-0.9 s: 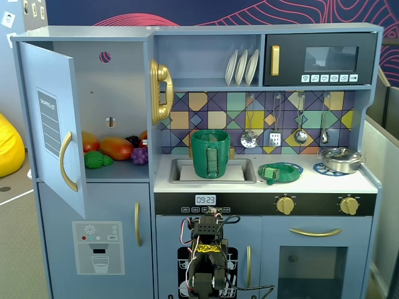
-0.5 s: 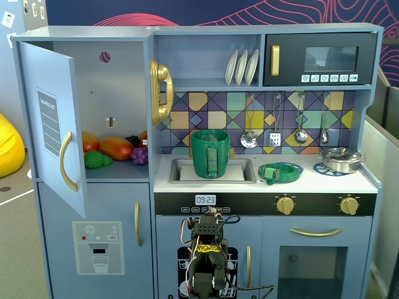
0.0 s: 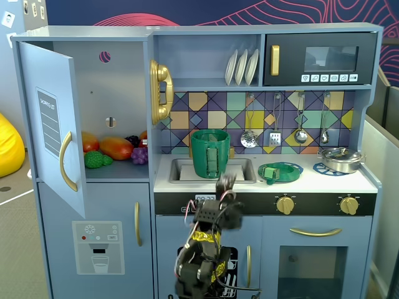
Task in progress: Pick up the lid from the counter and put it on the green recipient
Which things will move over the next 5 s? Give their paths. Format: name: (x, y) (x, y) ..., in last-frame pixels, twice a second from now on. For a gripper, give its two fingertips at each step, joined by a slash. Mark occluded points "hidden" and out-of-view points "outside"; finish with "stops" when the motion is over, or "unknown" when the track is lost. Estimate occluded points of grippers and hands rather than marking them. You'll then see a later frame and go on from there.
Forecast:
green plastic lid: (279, 173) (279, 173) (279, 173) (279, 173) (279, 173) (279, 173) (277, 173) (276, 168) (272, 151) (241, 127) (219, 128)
black robot gripper: (226, 196)/(231, 197) (247, 168)/(258, 169) (255, 170)/(268, 171) (262, 173)/(279, 175) (266, 175)/(284, 178) (267, 172)/(281, 175) (267, 171)/(276, 173) (267, 166)/(274, 167) (263, 149)/(270, 151) (234, 127)/(241, 127) (214, 126)/(221, 126)

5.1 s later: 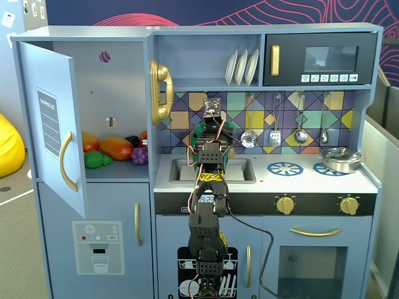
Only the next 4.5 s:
green plastic lid: (215, 129) (212, 131) (209, 134) stops
black robot gripper: (211, 126)/(218, 127) (209, 128)/(217, 129) (208, 130)/(215, 131) (208, 130)/(216, 131) (204, 130)/(224, 130) (203, 125)/(223, 126) (202, 145)/(218, 146) (208, 186)/(218, 186) (210, 208)/(216, 208) (210, 216)/(215, 216)

